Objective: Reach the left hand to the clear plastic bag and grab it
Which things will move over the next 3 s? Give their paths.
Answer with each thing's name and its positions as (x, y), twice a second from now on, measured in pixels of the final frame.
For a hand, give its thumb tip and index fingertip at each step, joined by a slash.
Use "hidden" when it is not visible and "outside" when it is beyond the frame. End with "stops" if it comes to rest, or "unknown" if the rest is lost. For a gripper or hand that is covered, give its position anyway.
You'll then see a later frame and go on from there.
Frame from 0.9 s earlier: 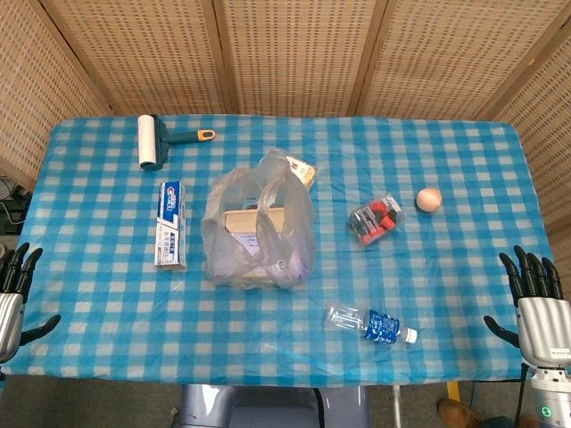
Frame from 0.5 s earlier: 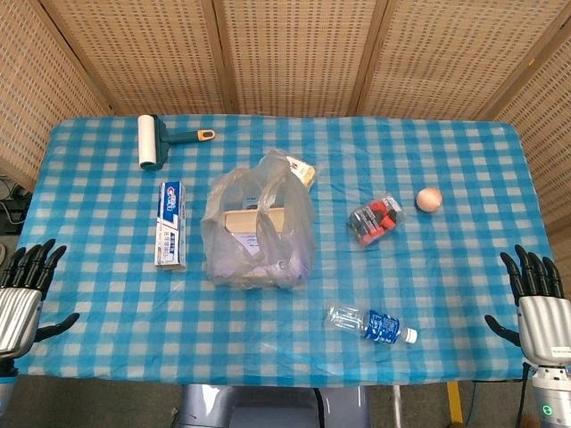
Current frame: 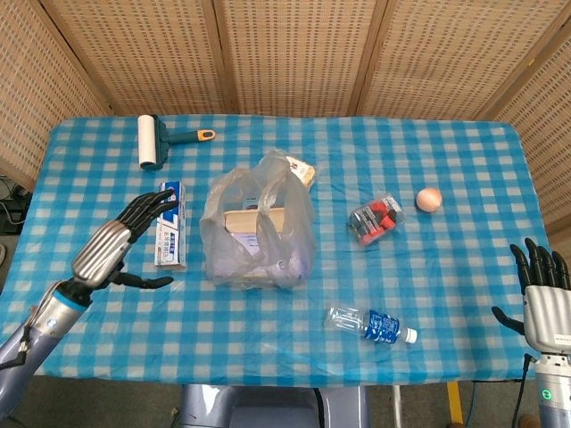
clear plastic bag with groceries: (259, 226) (258, 226) (262, 226) (266, 227) (270, 231) (274, 235) (266, 230)
left robot hand: (172, 280)/(178, 203) (218, 272)/(233, 190) (255, 267)/(269, 185) (288, 271)/(306, 200) (319, 262)/(337, 193) (335, 242)/(337, 217) (294, 190)/(295, 173)

